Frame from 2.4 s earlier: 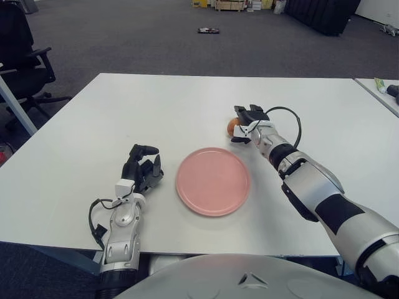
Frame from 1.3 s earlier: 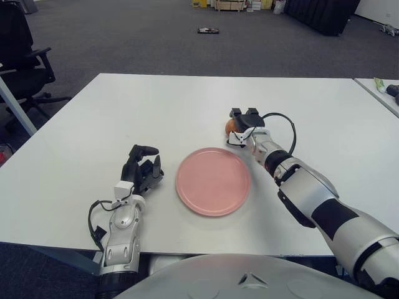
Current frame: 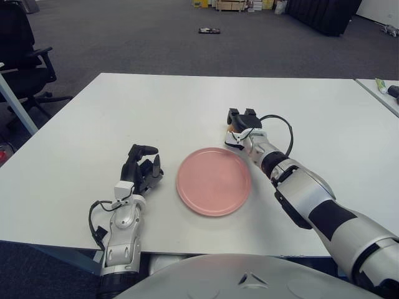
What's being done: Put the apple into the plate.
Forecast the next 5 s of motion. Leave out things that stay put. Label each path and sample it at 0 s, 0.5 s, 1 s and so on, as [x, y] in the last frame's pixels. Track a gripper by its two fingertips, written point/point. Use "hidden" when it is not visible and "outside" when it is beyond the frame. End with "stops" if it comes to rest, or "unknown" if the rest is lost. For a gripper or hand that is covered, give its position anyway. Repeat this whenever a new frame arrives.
red apple: [238, 129] [238, 129] [238, 129] [234, 128] [227, 129] [227, 129] [234, 127] [231, 130] [227, 127] [228, 128] [229, 130]
right gripper: [225, 143]/[228, 123] [226, 141]/[229, 123] [227, 137]/[229, 120] [224, 120]/[226, 108] [216, 105]/[218, 95] [215, 110]/[216, 98] [228, 115]/[229, 101] [233, 126]/[234, 96] [235, 132]/[235, 95] [231, 138]/[229, 100] [222, 139]/[219, 100]

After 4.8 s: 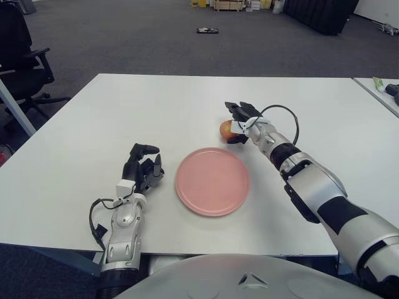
right gripper: [227, 142]/[225, 103] [219, 138]/[216, 99] [217, 140]/[215, 103] [221, 141]/[223, 109] [227, 139]/[233, 112] [232, 138]/[239, 113] [233, 136]/[241, 112] [234, 134]/[241, 112] [230, 133]/[237, 110] [226, 132]/[232, 109] [220, 134]/[225, 108]

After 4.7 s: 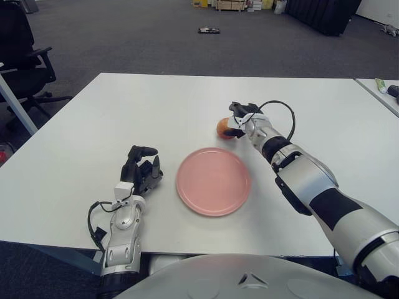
red apple: [228, 128] [228, 128] [228, 128] [228, 128] [229, 128] [230, 128] [231, 129] [233, 129] [229, 124] [223, 110] [220, 94]
right gripper: [224, 133]/[229, 108] [218, 135]/[222, 108] [216, 135]/[222, 110] [216, 136]/[225, 113] [217, 134]/[228, 115] [219, 133]/[231, 116] [221, 135]/[231, 119] [226, 140]/[229, 120] [225, 133]/[226, 114] [221, 119]/[223, 100] [221, 104]/[221, 83]

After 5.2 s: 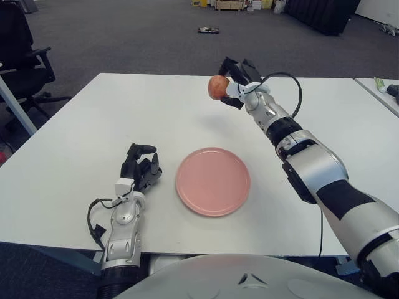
red apple: [219, 87] [215, 111] [210, 134] [206, 155] [205, 164] stops
left gripper: [156, 153]/[156, 149] [156, 152]/[156, 148] [157, 150]/[157, 147] [157, 149]/[157, 146] [156, 149]/[156, 146] [157, 148]/[157, 145] [157, 148]/[157, 145] [158, 149]/[158, 146] [159, 150]/[159, 146] [162, 148]/[162, 145] [166, 145]/[166, 142]
right gripper: [221, 98]/[220, 76] [221, 120]/[215, 98] [221, 142]/[210, 120] [221, 164]/[207, 143] [222, 182]/[213, 167] [223, 191]/[216, 179] [221, 189]/[216, 177] [223, 181]/[220, 169] [232, 172]/[231, 160] [244, 161]/[246, 152] [250, 158]/[254, 150]

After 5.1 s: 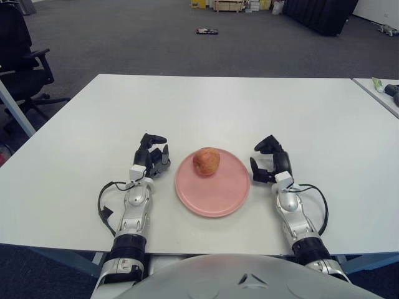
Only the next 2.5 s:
left gripper: [166, 145]/[166, 141] [168, 143]/[167, 139] [167, 137]/[166, 133] [165, 136]/[165, 132] [163, 143]/[163, 138] [163, 148]/[163, 144]
right gripper: [251, 158]/[255, 149] [258, 153]/[261, 147] [261, 152]/[263, 147] [261, 157]/[263, 151] [262, 165]/[265, 158] [263, 168]/[266, 161]

